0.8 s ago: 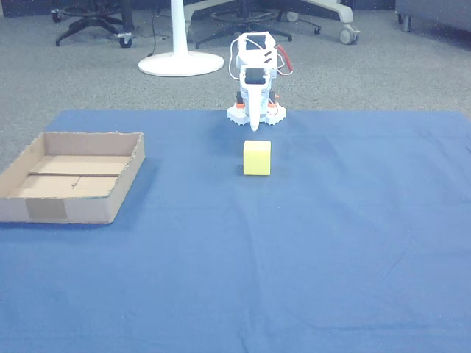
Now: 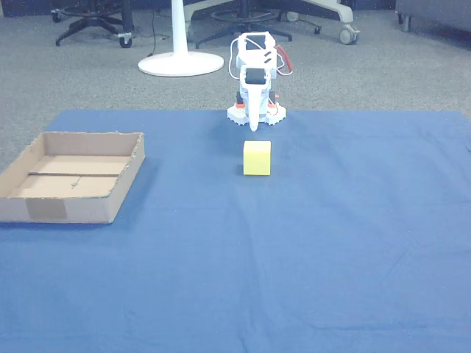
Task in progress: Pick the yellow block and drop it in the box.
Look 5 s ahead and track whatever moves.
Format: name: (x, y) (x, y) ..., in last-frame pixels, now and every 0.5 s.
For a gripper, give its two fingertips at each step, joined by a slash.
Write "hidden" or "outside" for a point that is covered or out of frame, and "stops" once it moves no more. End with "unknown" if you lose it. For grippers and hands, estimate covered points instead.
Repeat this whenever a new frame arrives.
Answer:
yellow block: (257, 158) (257, 158) (228, 108) (199, 58) (158, 36) (76, 118) (52, 180) stops
white robot gripper: (254, 130)/(254, 126) (243, 96)/(245, 102) (217, 63)/(222, 74) (192, 31)/(199, 45) (152, 24)/(164, 39) (63, 113)/(86, 118) (67, 140)/(89, 151) (204, 128)/(210, 130) (258, 128)/(258, 125) stops

